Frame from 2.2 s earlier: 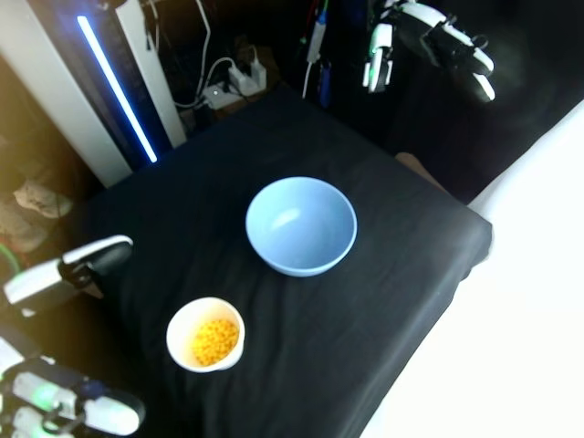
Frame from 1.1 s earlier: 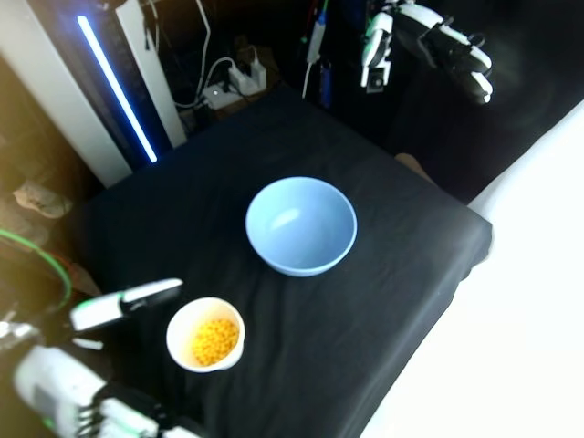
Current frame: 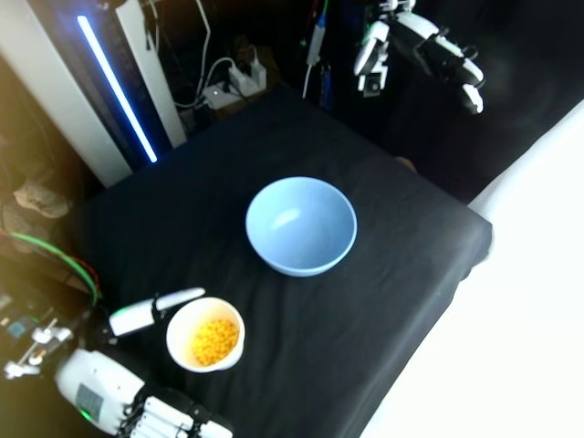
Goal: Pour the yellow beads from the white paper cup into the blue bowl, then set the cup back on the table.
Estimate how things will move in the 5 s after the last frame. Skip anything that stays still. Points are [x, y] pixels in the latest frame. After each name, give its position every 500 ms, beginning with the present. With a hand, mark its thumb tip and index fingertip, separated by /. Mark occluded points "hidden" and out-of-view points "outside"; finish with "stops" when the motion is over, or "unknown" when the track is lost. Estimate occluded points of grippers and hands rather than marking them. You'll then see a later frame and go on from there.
white paper cup: [206, 335] [205, 330] [203, 324] [204, 316] [218, 296] [239, 270] [261, 242] [271, 230] [279, 221] [283, 217] [282, 215]
yellow beads: [214, 342] [211, 338] [208, 334] [208, 327] [217, 311] [236, 287] [258, 262] [268, 250] [276, 239] [281, 230] [287, 227]
left robot hand: [203, 293]/[229, 433] [209, 291]/[236, 401] [215, 290]/[243, 368] [221, 285]/[251, 337] [227, 270]/[262, 314] [242, 249]/[283, 289] [259, 228]/[307, 263] [268, 218]/[321, 251] [271, 211]/[335, 236] [269, 211]/[341, 232] [268, 212]/[340, 237]
right robot hand: [358, 73]/[476, 111] [358, 76]/[474, 114] [358, 80]/[471, 116] [358, 83]/[469, 118] [357, 84]/[467, 120] [356, 86]/[464, 122] [355, 87]/[462, 124] [353, 87]/[461, 125] [353, 90]/[458, 128] [349, 93]/[454, 131] [345, 97]/[453, 134]

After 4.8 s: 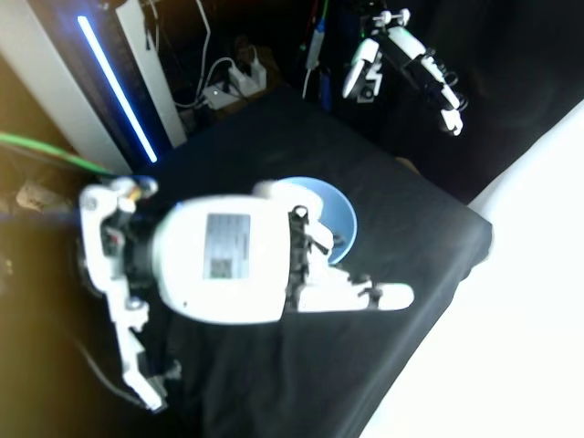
white paper cup: [284, 218] [278, 209] [278, 209] [279, 209] [277, 214] [247, 253] [214, 296] [193, 325] [207, 334] [260, 332] [265, 382]
yellow beads: [284, 224] [293, 232] [299, 241] stops
left robot hand: [268, 214]/[339, 240] [267, 207]/[341, 232] [267, 207]/[339, 231] [268, 207]/[339, 232] [265, 211]/[336, 238] [236, 242]/[304, 287] [213, 269]/[274, 332] [204, 279]/[262, 360] [205, 288]/[252, 373] [216, 300]/[262, 378] [217, 301]/[265, 387]

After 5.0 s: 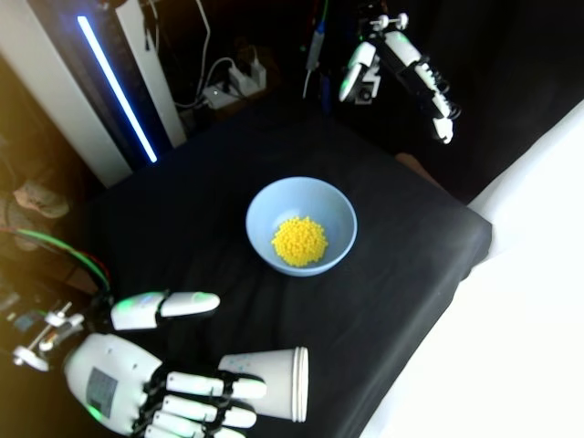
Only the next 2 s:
left robot hand: [217, 302]/[265, 389] [215, 292]/[266, 370] [202, 279]/[265, 375] [168, 231]/[225, 329] [119, 194]/[149, 290]
right robot hand: [342, 99]/[445, 141] [342, 99]/[445, 141] [341, 98]/[447, 140] [346, 76]/[461, 116] [350, 47]/[478, 87]

